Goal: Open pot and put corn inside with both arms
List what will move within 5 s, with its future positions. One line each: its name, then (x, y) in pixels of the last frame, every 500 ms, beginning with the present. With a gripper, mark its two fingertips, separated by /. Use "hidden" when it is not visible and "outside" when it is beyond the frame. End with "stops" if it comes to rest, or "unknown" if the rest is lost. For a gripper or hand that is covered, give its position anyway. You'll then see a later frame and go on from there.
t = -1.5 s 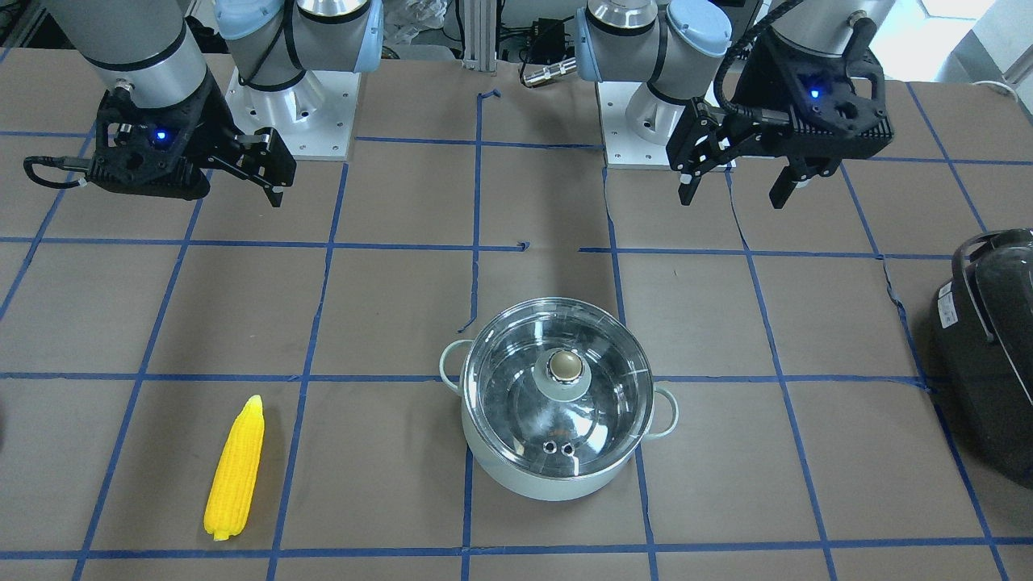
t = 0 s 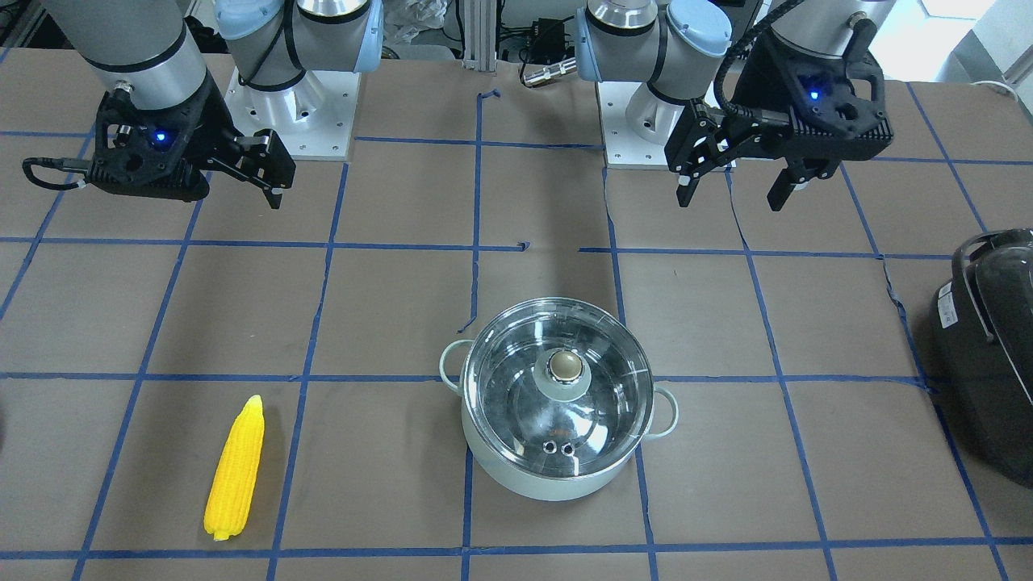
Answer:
glass pot lid: (558, 384) (558, 384) (558, 384) (558, 384) (558, 384) (558, 384) (558, 384) (558, 384) (558, 384) (568, 381) (611, 368)
robot's left gripper: (767, 208)/(684, 204) (765, 209)/(683, 205) (763, 209)/(681, 206) (763, 209)/(681, 206) (743, 211)/(663, 212) (633, 277)/(556, 279) (598, 347)/(525, 350) (597, 380)/(525, 384) (592, 380)/(530, 384) (581, 376)/(540, 378) (588, 355)/(549, 357)
robot's right gripper: (276, 203)/(196, 197) (275, 204)/(195, 197) (275, 204)/(195, 198) (276, 205)/(195, 198) (276, 204)/(195, 198) (276, 206)/(195, 199) (267, 216)/(186, 209) (251, 293)/(173, 285) (253, 404)/(179, 398) (265, 469)/(197, 463) (273, 477)/(207, 471)

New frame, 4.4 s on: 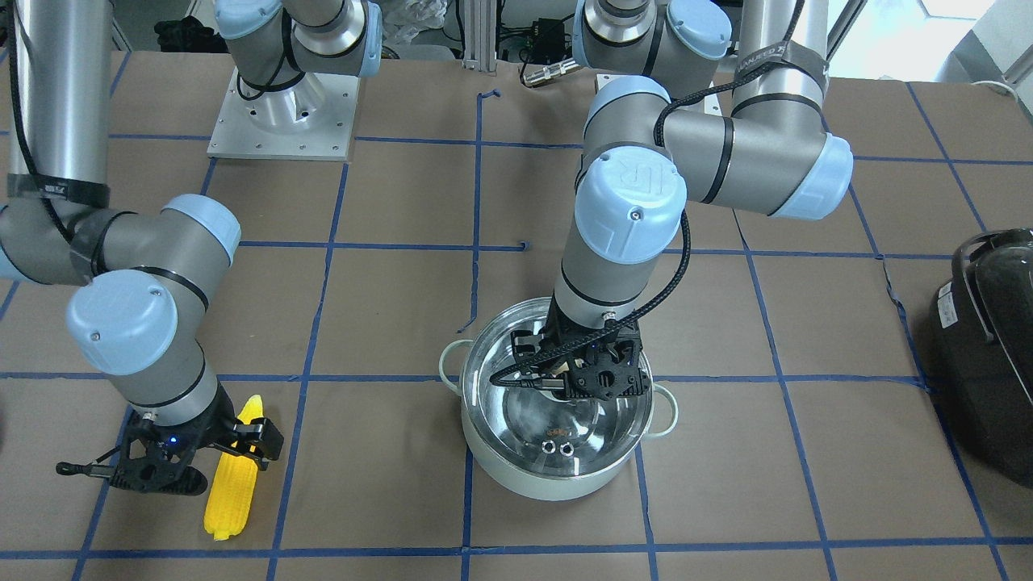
yellow corn cob: (236, 468) (236, 468) (236, 468) (223, 470) (284, 451) (408, 416) (504, 396) (545, 391) stops
glass pot lid: (558, 384) (602, 371) (645, 357) (751, 376) (809, 394) (811, 407) (807, 408) stops
robot's left gripper: (583, 378)/(538, 380) (583, 362)/(544, 364) (664, 341)/(624, 347) (797, 360)/(761, 364) (844, 391)/(811, 389) (833, 404)/(802, 403) (830, 404)/(800, 403) (829, 403)/(799, 403) (850, 401)/(795, 403) (868, 381)/(805, 384) (808, 313)/(734, 320)
robot's right gripper: (263, 462)/(194, 457) (271, 476)/(206, 471) (264, 478)/(219, 474) (244, 485)/(218, 482) (281, 464)/(252, 460) (444, 407)/(414, 404) (540, 387)/(514, 386) (561, 386)/(537, 386) (578, 381)/(522, 382) (555, 374)/(481, 376) (424, 353)/(339, 346)

